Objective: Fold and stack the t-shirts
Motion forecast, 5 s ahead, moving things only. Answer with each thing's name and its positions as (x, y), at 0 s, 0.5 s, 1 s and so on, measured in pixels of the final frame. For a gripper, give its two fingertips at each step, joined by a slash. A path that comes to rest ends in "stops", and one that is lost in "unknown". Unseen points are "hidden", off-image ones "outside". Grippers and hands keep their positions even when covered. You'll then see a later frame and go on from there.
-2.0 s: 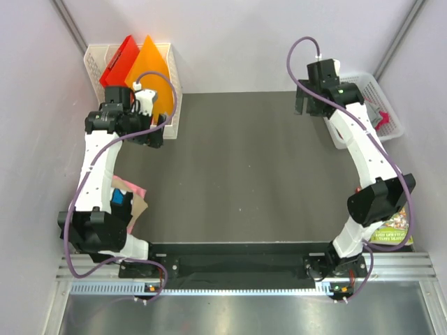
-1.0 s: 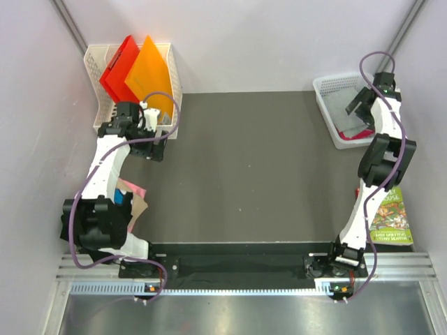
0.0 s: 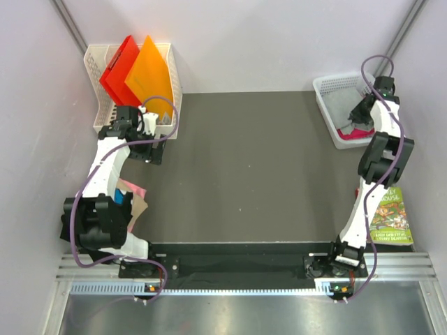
grey t-shirt: (351, 109) (316, 92) (305, 162) (252, 188) (255, 195) (247, 192) (232, 193) stops
robot's left gripper: (137, 157)/(160, 163) (136, 155)/(160, 160) (137, 152)/(160, 158) (138, 146)/(161, 152) (141, 146)/(164, 152) (138, 147)/(162, 153) (135, 136)/(159, 143) (186, 155)/(202, 169) (197, 174)/(213, 184) (204, 176)/(220, 185) (212, 183)/(213, 183)
robot's right gripper: (350, 120)/(350, 120) (324, 70)/(324, 70) (289, 143)/(290, 143) (251, 183)/(256, 182) (248, 198)/(259, 194) (212, 169)/(213, 169) (214, 199)/(226, 190) (270, 194)/(282, 192) (281, 189)/(291, 190) (278, 191)/(287, 192) (277, 190)/(281, 191)

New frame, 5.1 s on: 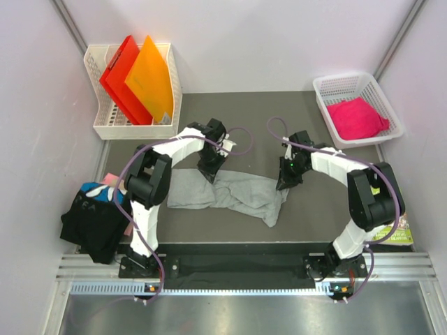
grey t-shirt: (230, 193) (233, 182) (227, 181) (222, 186) (226, 185) (226, 185) (226, 185) (226, 185) (226, 185) (214, 166) (209, 164)
robot's left gripper: (212, 182)/(212, 182) (149, 147)/(149, 147) (142, 177)/(143, 178) (141, 178)/(151, 184) (141, 175)/(151, 180) (140, 181)/(150, 186) (136, 183)/(152, 190) (138, 176)/(154, 182) (150, 186)/(150, 186) (145, 121)/(145, 121) (145, 143)/(145, 143)
robot's right gripper: (278, 188)/(279, 188) (293, 168)/(294, 168) (304, 163)/(304, 163) (297, 218)/(307, 221) (294, 170)/(302, 172) (293, 170)/(297, 170) (295, 168)/(295, 168) (296, 166)/(296, 166) (297, 166)/(297, 166) (304, 140)/(304, 140) (283, 167)/(293, 171)

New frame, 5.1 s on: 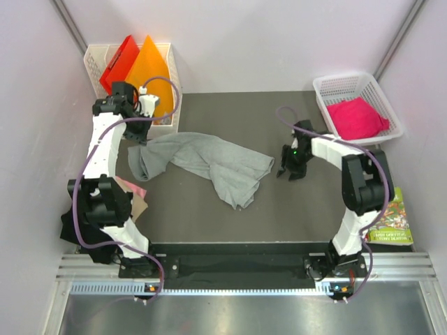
grey t-shirt: (208, 163) (207, 163) (206, 163) (208, 161) (221, 157) (243, 155) (250, 167) (244, 188) stops
robot's left gripper: (145, 144)/(145, 144) (145, 145)/(145, 145) (146, 148)/(146, 148) (140, 136)/(140, 136) (132, 132)/(132, 132) (135, 131)/(136, 132) (151, 182)/(158, 187) (154, 199)/(160, 203) (155, 194)/(161, 196) (160, 186)/(168, 190) (163, 188)/(171, 192)
robot's right gripper: (278, 176)/(288, 179) (265, 166)/(274, 168) (264, 165)/(266, 166) (271, 140)/(271, 140) (305, 127)/(306, 127) (317, 119)/(317, 119) (316, 157)/(317, 157) (311, 163)/(311, 163) stops

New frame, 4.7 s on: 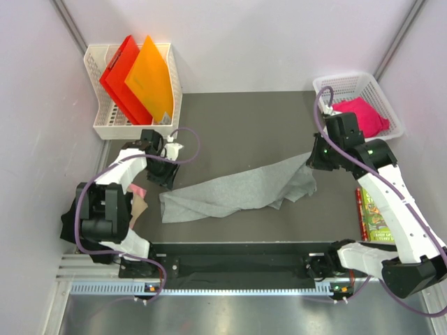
grey t-shirt: (244, 188) (244, 188) (245, 188) (247, 186) (248, 186) (247, 186) (246, 177) (238, 181) (236, 199) (236, 205) (233, 193)
robot's left gripper: (164, 186)/(172, 189) (163, 191)/(171, 194) (166, 197)/(166, 197) (164, 166)/(164, 166) (157, 199)/(165, 203) (162, 199)/(168, 201) (165, 174)/(165, 174) (153, 145)/(154, 145) (138, 161)/(138, 161) (158, 184)/(158, 184) (144, 161)/(163, 173)
robot's right gripper: (309, 163)/(309, 163) (309, 162)/(309, 162) (309, 161)/(309, 161) (309, 147)/(309, 147) (309, 153)/(310, 153) (309, 155)/(310, 155) (310, 154)/(310, 154) (317, 145)/(318, 145) (336, 177)/(336, 177) (313, 158)/(313, 158) (308, 147)/(308, 147)

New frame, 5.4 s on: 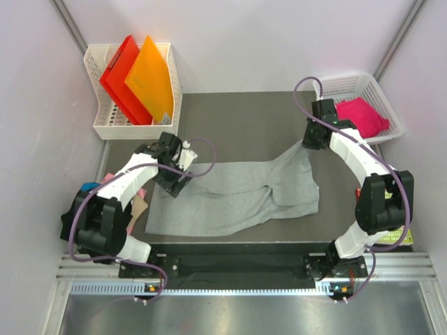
robot's left gripper: (162, 183)/(176, 196) (164, 193)/(176, 202) (161, 191)/(172, 198) (164, 193)/(167, 194) (159, 188)/(168, 193) (159, 189)/(165, 192) (161, 190)/(161, 190) (159, 182)/(159, 182) (157, 181)/(157, 181) stops
robot's right gripper: (307, 146)/(307, 146) (306, 147)/(307, 147) (307, 150)/(308, 150) (307, 152)/(308, 152) (307, 152)/(308, 152) (308, 154)/(308, 154) (309, 155)/(309, 155) (298, 147)/(312, 150) (305, 168)/(320, 170) (306, 181)/(315, 183) (305, 183)/(309, 184)

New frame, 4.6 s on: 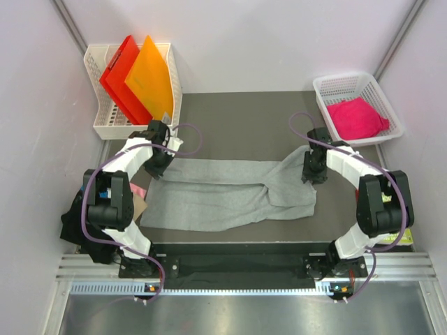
grey t-shirt: (229, 192) (229, 192) (229, 192) (229, 192) (229, 192) (229, 191) (228, 179) (230, 178) (191, 202) (172, 214) (173, 215)
robot's left gripper: (157, 178)/(157, 178) (157, 179)/(157, 179) (157, 178)/(157, 178) (156, 179)/(156, 179) (156, 179)/(156, 179) (156, 179)/(156, 179) (152, 138)/(152, 138) (128, 114)/(128, 114) (80, 143)/(80, 143) (107, 174)/(107, 174) (118, 176)/(118, 176)
robot's right gripper: (306, 182)/(313, 183) (305, 183)/(309, 184) (308, 184)/(312, 185) (311, 192)/(316, 193) (312, 197)/(313, 198) (310, 187)/(311, 187) (313, 130)/(313, 131) (357, 104)/(357, 104) (408, 171)/(409, 171) (299, 209)/(307, 211) (249, 215)/(262, 214)

